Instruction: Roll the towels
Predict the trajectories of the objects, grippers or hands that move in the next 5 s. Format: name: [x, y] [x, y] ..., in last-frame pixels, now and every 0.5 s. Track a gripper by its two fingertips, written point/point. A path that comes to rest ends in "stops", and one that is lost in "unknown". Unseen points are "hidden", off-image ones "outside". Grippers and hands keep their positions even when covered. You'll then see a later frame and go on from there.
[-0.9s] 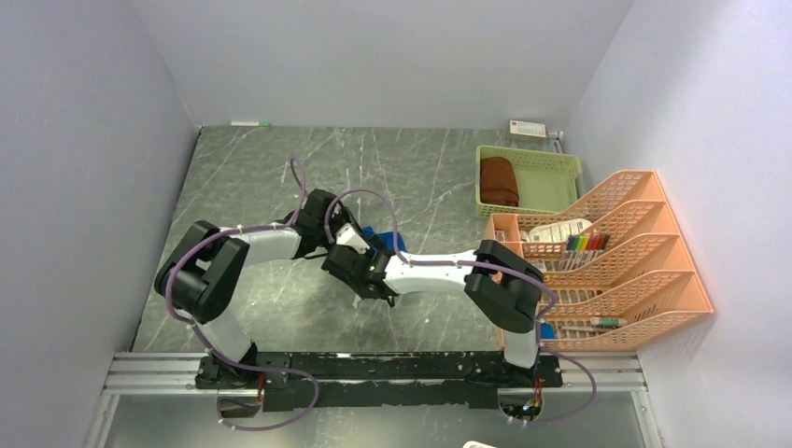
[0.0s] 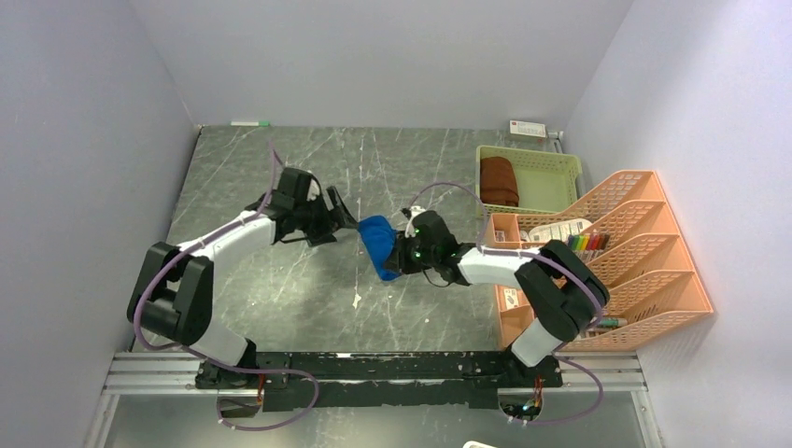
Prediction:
blue towel: [380, 246] [383, 248] [388, 246] [391, 240] [390, 237] [391, 236] [391, 236] [391, 236] [391, 237] [397, 232] [446, 173]
robot's left gripper: [337, 239]/[358, 226] [358, 255]/[381, 247] [380, 248]/[391, 245] [383, 237]/[392, 236] [384, 235]/[393, 234] [386, 237]/[395, 235] [386, 237]/[395, 236] [387, 237]/[395, 236] [386, 237]/[394, 235] [356, 221]/[379, 211] [320, 182]/[342, 171]
robot's right gripper: [385, 266]/[389, 266] [379, 269]/[382, 270] [368, 270]/[388, 272] [378, 254]/[410, 238] [378, 263]/[410, 244] [381, 261]/[413, 246] [376, 240]/[412, 226] [370, 243]/[403, 230] [385, 244]/[397, 241] [389, 245]/[396, 243] [459, 165]/[467, 165]

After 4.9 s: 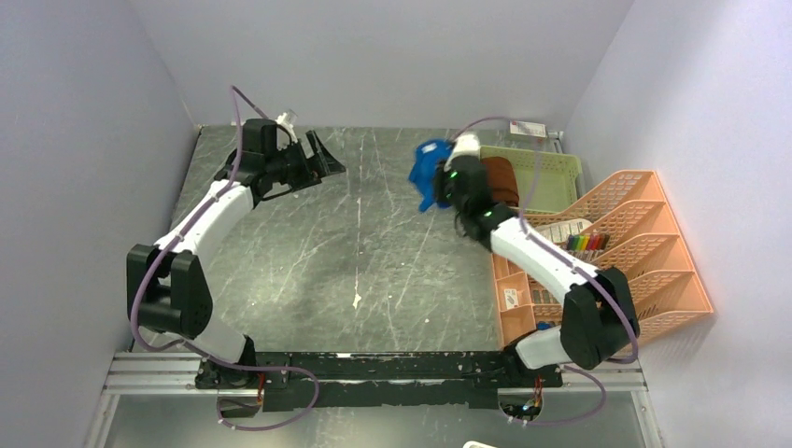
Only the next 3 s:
blue towel: [432, 173] [536, 171] [562, 169] [530, 166] [503, 164] [511, 172] [511, 172]
green plastic basket: [528, 181] [528, 181] [528, 181] [522, 178] [510, 171] stops
rolled brown towel: [499, 181] [499, 181] [498, 181] [492, 179] [480, 174] stops
robot's left gripper: [322, 180]/[344, 169] [319, 195]/[341, 184] [315, 199]/[337, 189] [314, 199]/[336, 189] [310, 197]/[331, 187] [303, 192]/[326, 182] [255, 168]/[284, 161]
robot's right gripper: [436, 181]/[444, 180] [534, 158]/[543, 160] [555, 192]/[563, 193] [514, 168]/[522, 167] [493, 172]/[514, 168] [505, 139]/[541, 136] [463, 155]/[501, 150]

